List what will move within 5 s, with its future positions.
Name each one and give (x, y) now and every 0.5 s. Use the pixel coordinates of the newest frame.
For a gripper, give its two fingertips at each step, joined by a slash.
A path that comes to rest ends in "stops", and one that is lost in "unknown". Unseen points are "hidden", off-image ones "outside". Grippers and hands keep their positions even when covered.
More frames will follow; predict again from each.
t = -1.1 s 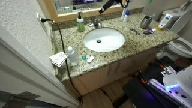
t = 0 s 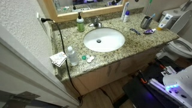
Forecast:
blue and black razor: (135, 31) (135, 31) (135, 31) (135, 31) (135, 31) (135, 31) (135, 31) (134, 31) (134, 31) (136, 24) (135, 18)
gripper: (113, 4)/(117, 2) (127, 13)/(132, 11) (131, 21)/(136, 18) (142, 28)/(147, 24) (139, 29)/(144, 25) (137, 30)/(142, 27) (133, 33)/(138, 29) (132, 32)/(135, 31) (132, 32)/(133, 31) (134, 22)/(135, 22) (134, 18)/(135, 17)

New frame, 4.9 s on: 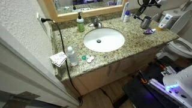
blue and black razor: (137, 17) (120, 21) (110, 24) (100, 22) (91, 21) (84, 25) (80, 28) (78, 29) (76, 31) (74, 32) (75, 34)
gripper: (135, 18)/(135, 17) (117, 22)/(117, 21) (111, 25)/(111, 24) (93, 21)/(93, 20) (91, 25)/(91, 24) (80, 29)/(80, 28) (78, 31)/(79, 30) (76, 32)/(76, 31) (75, 32)/(75, 32) (73, 33)/(74, 33) (74, 35)/(74, 34)

